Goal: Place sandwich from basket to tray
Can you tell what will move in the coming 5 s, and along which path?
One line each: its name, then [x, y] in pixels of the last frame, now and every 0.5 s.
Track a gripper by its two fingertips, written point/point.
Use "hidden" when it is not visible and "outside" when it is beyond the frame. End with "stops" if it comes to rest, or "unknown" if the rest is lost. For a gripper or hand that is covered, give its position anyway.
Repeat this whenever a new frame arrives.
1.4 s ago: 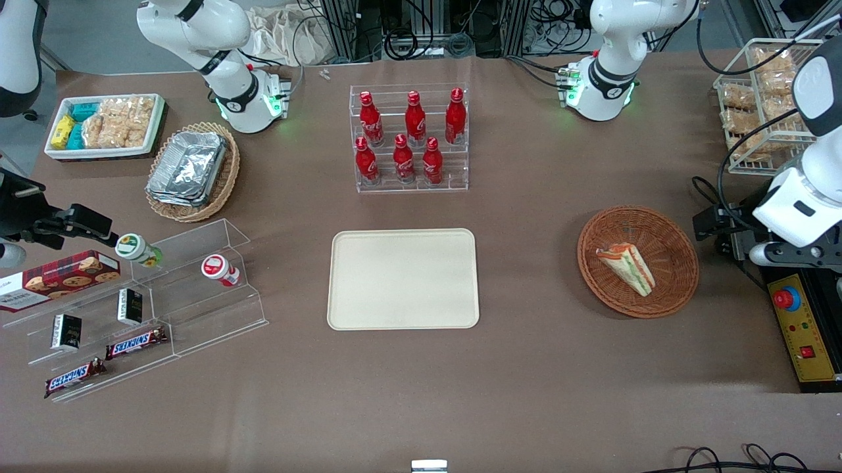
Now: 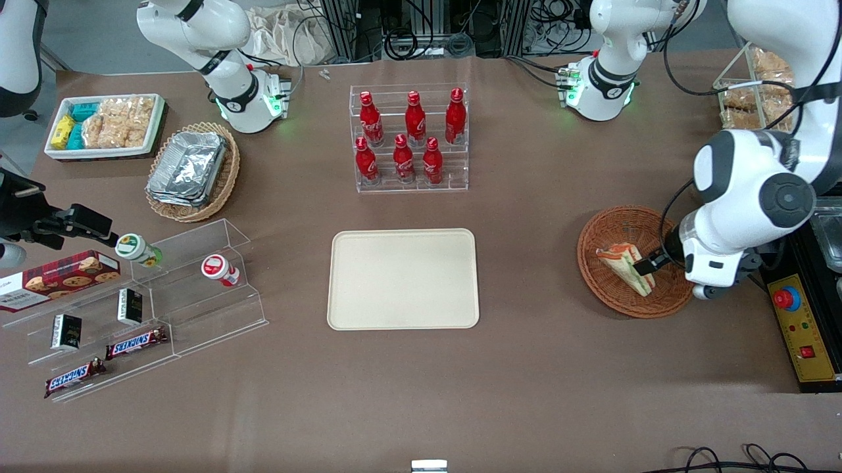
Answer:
wrapped triangular sandwich: [628, 267] [628, 267] [628, 267] [629, 266] [661, 259] [632, 254] [542, 252] [482, 269] hidden hidden hidden
gripper: [640, 268]/[671, 246] [624, 262]/[652, 242] [619, 265]/[646, 245] [623, 269]/[636, 258] [652, 264]/[657, 259] [661, 246]/[666, 241] [538, 244]/[545, 241] [478, 270]/[484, 270] [456, 264]/[462, 264] [447, 268]/[468, 270] [466, 288]/[506, 287]

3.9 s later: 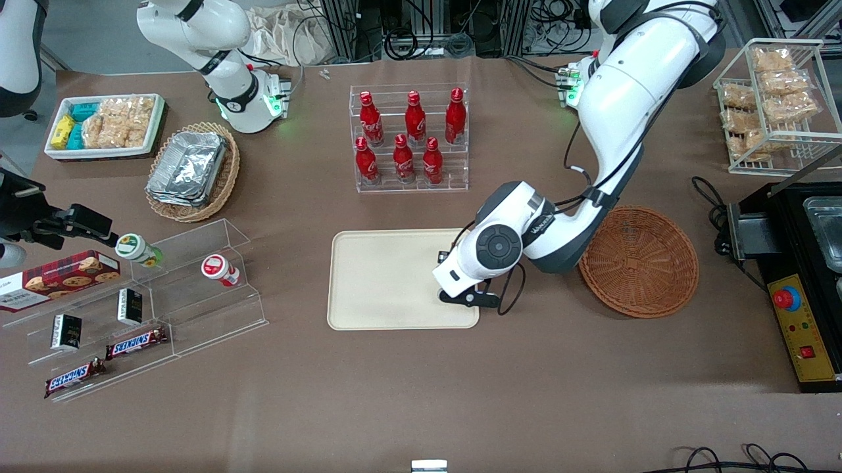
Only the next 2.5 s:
gripper: [457, 264]/[463, 265] [449, 266]/[466, 268] [454, 285]/[492, 285] [587, 288]/[633, 278] [678, 276]/[725, 269] [678, 251]/[726, 250]

